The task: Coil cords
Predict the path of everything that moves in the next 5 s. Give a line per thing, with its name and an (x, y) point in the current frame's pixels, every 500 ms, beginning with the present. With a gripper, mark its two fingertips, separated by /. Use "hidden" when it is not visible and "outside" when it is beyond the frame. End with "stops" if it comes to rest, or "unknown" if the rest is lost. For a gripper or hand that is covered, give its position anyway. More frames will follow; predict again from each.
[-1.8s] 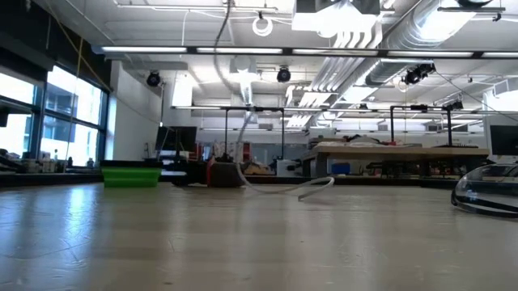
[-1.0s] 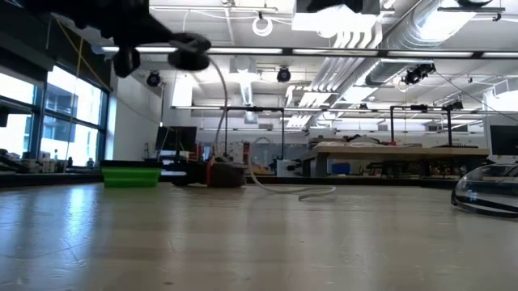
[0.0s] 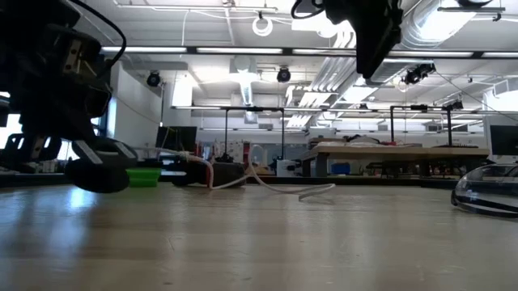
black spool: (100, 165) (88, 174) (77, 184) (74, 186) (74, 186) (74, 186) (74, 186) (74, 186) (81, 186) (97, 183) (104, 181)
robot's left gripper: (90, 143)/(91, 142) (85, 156)/(95, 133) (62, 174)/(78, 151) (41, 175)/(63, 150) (40, 180)/(65, 155) (40, 182)/(67, 157) (31, 179)/(58, 153) (23, 177)/(54, 149) (55, 184)/(86, 156) (96, 170)/(115, 150) (95, 168)/(112, 150)
robot's right gripper: (363, 74)/(368, 78) (364, 73)/(369, 78) (364, 73)/(369, 78) (361, 73)/(366, 77) (355, 72)/(360, 77) (354, 72)/(360, 77) (353, 68)/(358, 75) (367, 67)/(371, 73) (364, 67)/(369, 72) (363, 66)/(369, 72) (358, 67)/(364, 72)

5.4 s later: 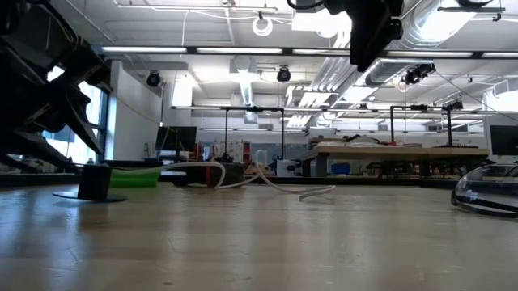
black spool: (94, 183) (96, 185) (103, 175) (140, 89) (164, 34) (170, 13) hidden hidden hidden hidden hidden
white cable: (229, 176) (229, 176) (235, 181) (233, 160) (227, 146) (223, 137) (240, 124) (254, 120) (258, 116) (261, 117) (252, 117)
robot's left gripper: (81, 171)/(100, 154) (84, 183)/(103, 167) (113, 161)/(114, 160) (147, 77)/(147, 76) (164, 24)/(164, 24) outside outside outside outside outside outside
robot's right gripper: (355, 66)/(362, 72) (354, 66)/(361, 72) (354, 66)/(361, 72) (330, 52)/(336, 62) (293, 36)/(300, 49) (269, 11)/(274, 28) outside outside outside outside outside

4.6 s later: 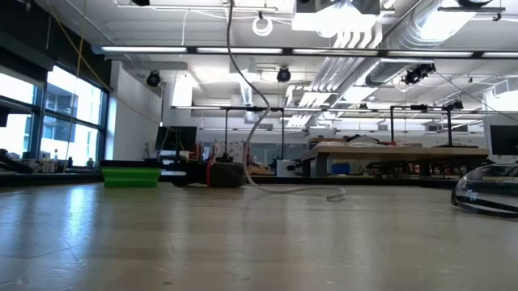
white cable: (261, 117) (249, 117) (245, 116) (257, 118) (255, 118) (241, 116) (238, 115) (233, 113) stops

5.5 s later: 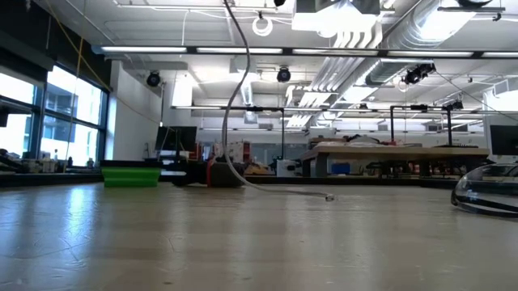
white cable: (228, 113) (223, 113) (214, 113) (203, 115) (199, 115) (197, 116) (215, 113) (214, 113) (212, 113) (207, 113) (199, 111)

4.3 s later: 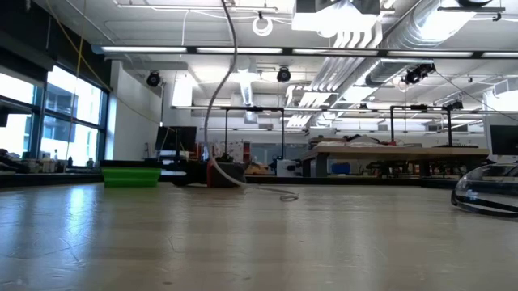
white cable: (210, 113) (202, 112) (194, 111) (188, 112) (176, 117) (181, 123) (220, 127) (223, 126) (226, 125) (220, 124) (196, 116)
robot's right gripper: outside outside outside outside outside outside outside outside outside/(219, 11) outside/(213, 2) outside

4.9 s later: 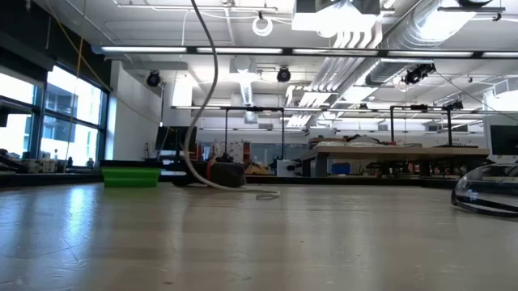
white cable: (198, 116) (186, 114) (175, 112) (167, 111) (165, 113) (163, 114) (164, 114) (165, 114) (190, 115) (215, 116) (231, 102)

